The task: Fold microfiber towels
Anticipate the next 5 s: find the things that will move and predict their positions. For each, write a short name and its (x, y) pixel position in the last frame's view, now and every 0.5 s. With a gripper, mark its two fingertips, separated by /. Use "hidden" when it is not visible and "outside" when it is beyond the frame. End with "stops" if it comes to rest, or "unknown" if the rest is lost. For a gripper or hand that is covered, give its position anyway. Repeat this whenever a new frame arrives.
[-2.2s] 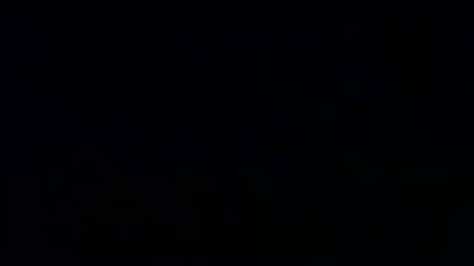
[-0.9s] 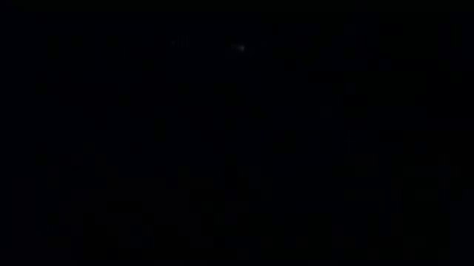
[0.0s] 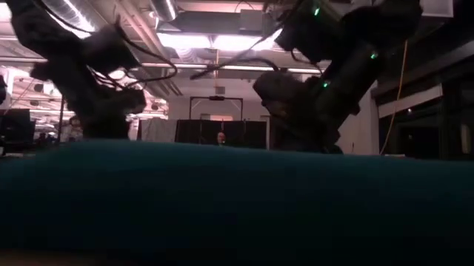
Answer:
teal microfiber towel: (237, 201) (289, 179) (295, 179) (295, 179) (295, 179) (295, 179) (295, 179) (298, 177) (304, 175) (307, 176) (309, 177)
robot's left gripper: (135, 168)/(135, 168) (202, 154)/(202, 154) (190, 134)/(190, 134) (193, 117)/(193, 117) (201, 122)/(201, 122) (225, 141)/(225, 141) (225, 140)/(225, 140) (228, 136)/(228, 136) (219, 160)/(219, 160) (225, 161)/(225, 161) (223, 162)/(223, 162)
robot's right gripper: (272, 200)/(275, 201) (335, 176)/(337, 176) (364, 127)/(364, 130) (356, 126)/(360, 135) (341, 138)/(349, 143) (347, 145)/(355, 150) (350, 157)/(358, 161) (343, 172)/(349, 175) (318, 140)/(318, 141) (320, 130)/(323, 139) (315, 125)/(318, 135)

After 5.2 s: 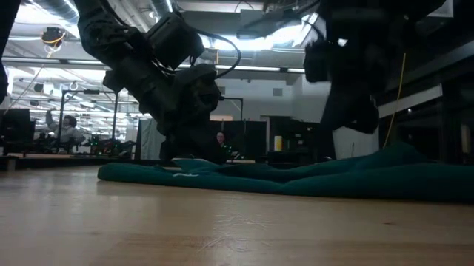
robot's left gripper: (223, 161)/(223, 161) (214, 164)/(214, 164) (219, 164)/(219, 164) (214, 164)/(214, 164) (214, 163)/(214, 163) (214, 162)/(214, 162) (213, 162)/(213, 162) (213, 163)/(213, 163) (210, 163)/(210, 163) (208, 164)/(208, 163) (204, 168)/(204, 168)
robot's right gripper: (322, 128)/(323, 133) (341, 169)/(345, 176) (321, 133)/(326, 141) (368, 145)/(373, 148) (423, 140)/(426, 143) (419, 172)/(421, 174) outside (397, 134)/(404, 145) (388, 144)/(407, 164) (368, 158)/(378, 170) (356, 143)/(357, 144)

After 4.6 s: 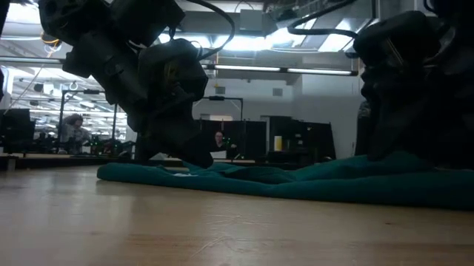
teal microfiber towel: (313, 180) (316, 175) (318, 170) (313, 174) (308, 177) stops
robot's left gripper: (208, 164)/(208, 164) (206, 168)/(206, 168) (200, 176)/(200, 176) (214, 160)/(214, 160) (206, 146)/(206, 146) (157, 124)/(156, 123) (149, 135)/(147, 127) (162, 161)/(160, 158) (169, 160)/(167, 158) (168, 163)/(167, 160) (183, 170)/(182, 168)
robot's right gripper: (368, 162)/(377, 172) (349, 131)/(350, 131) (360, 122)/(360, 122) (350, 106)/(352, 107) (348, 92)/(356, 100) (364, 90)/(365, 95) (362, 83)/(366, 92) (373, 69)/(376, 77) (374, 64)/(376, 72) (374, 65)/(376, 72) (378, 56)/(380, 66)

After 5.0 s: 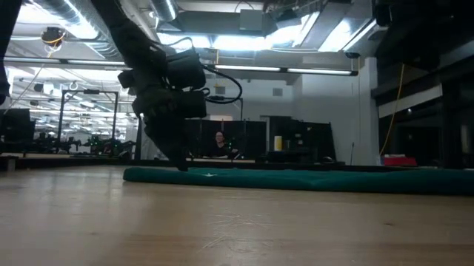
teal microfiber towel: (307, 180) (301, 180) (298, 180) (295, 180) stops
robot's left gripper: (183, 170)/(182, 168) (167, 175)/(165, 173) (156, 172)/(154, 169) (157, 166)/(154, 164) (154, 169)/(151, 167) (154, 173)/(152, 171) (154, 174)/(152, 172) (154, 177)/(154, 177) (149, 129)/(149, 129) (149, 169)/(144, 167) (149, 175)/(140, 173)
robot's right gripper: (378, 56)/(380, 66) (382, 54)/(384, 62) (382, 54)/(384, 61) (382, 54)/(384, 62) (387, 50)/(388, 58) (392, 46)/(392, 53) (392, 46)/(393, 53) (392, 46)/(393, 53) (389, 44)/(390, 49) (382, 36)/(383, 46) (382, 37)/(383, 45)

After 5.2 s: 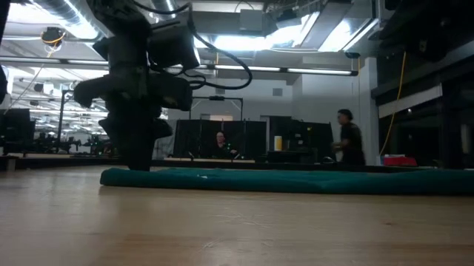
teal microfiber towel: (293, 181) (293, 181) (293, 181) (293, 181) (293, 181) (293, 181) (292, 180) (275, 178) (255, 179) (262, 181) (259, 183)
robot's left gripper: (142, 175)/(137, 174) (153, 169)/(151, 169) (155, 170)/(148, 171) (157, 173)/(151, 174) (157, 173)/(153, 174) (155, 180)/(151, 180) (152, 186)/(152, 186) (161, 135)/(161, 135) (115, 157)/(115, 157) (133, 152)/(131, 151) (135, 141)/(130, 138)
robot's right gripper: (382, 38)/(383, 45) (383, 38)/(384, 45) (383, 38)/(384, 44) (383, 38)/(384, 44) (383, 38)/(384, 44) (384, 38)/(384, 44) (388, 36)/(388, 41) (384, 41)/(384, 46) (372, 45)/(372, 49) (372, 57)/(372, 61) (361, 84)/(363, 94)

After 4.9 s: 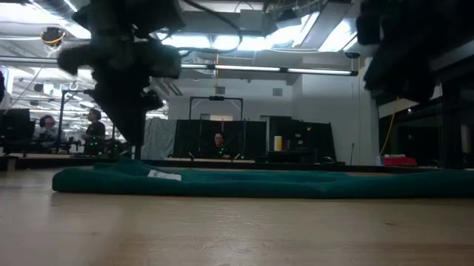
teal microfiber towel: (259, 183) (259, 183) (259, 183) (259, 183) (259, 183) (246, 179) (216, 172) (187, 165) (196, 185) (200, 190) (200, 190)
robot's left gripper: (136, 146)/(132, 144) (132, 148)/(128, 145) (123, 156)/(118, 152) (130, 156)/(125, 153) (128, 156)/(124, 153) (122, 163)/(119, 160) (109, 149)/(109, 149) (37, 111)/(37, 111) outside outside (34, 95)/(33, 95)
robot's right gripper: (366, 82)/(366, 89) (358, 79)/(361, 96) (358, 80)/(360, 93) (357, 79)/(359, 92) (357, 79)/(359, 92) (358, 78)/(359, 89) (359, 78)/(360, 88) (357, 79)/(358, 88) (347, 88)/(349, 96) (379, 149)/(383, 153) outside

